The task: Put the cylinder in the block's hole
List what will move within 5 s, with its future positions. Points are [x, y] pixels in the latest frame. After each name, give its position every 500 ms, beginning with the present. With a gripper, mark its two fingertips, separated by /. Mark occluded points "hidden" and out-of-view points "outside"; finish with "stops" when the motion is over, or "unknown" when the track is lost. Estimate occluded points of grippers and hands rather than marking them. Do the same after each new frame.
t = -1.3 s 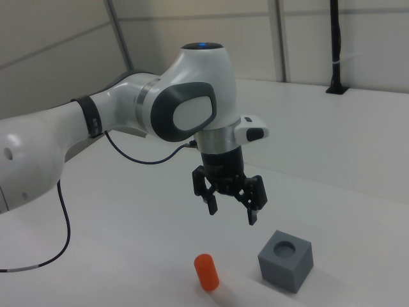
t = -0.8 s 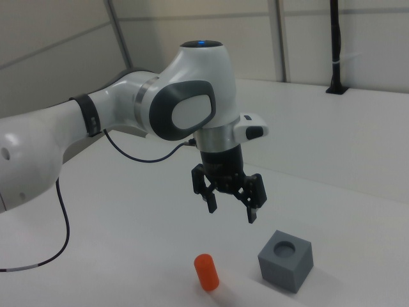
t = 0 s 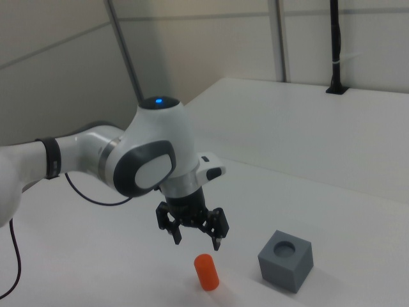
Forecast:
orange cylinder: [206, 272] [206, 272] [219, 259] [235, 242] [251, 225] [270, 229] [280, 233] [282, 237] [282, 239] stops
gripper: [217, 247]/[181, 242] [218, 262]/[184, 259] [214, 266]/[189, 265] [215, 258]/[197, 258] [257, 222]/[238, 217] [282, 227]/[264, 221] [287, 229]/[268, 223] [289, 235]/[271, 228] [288, 239]/[270, 233] [286, 226]/[251, 214] [260, 213]/[224, 204]

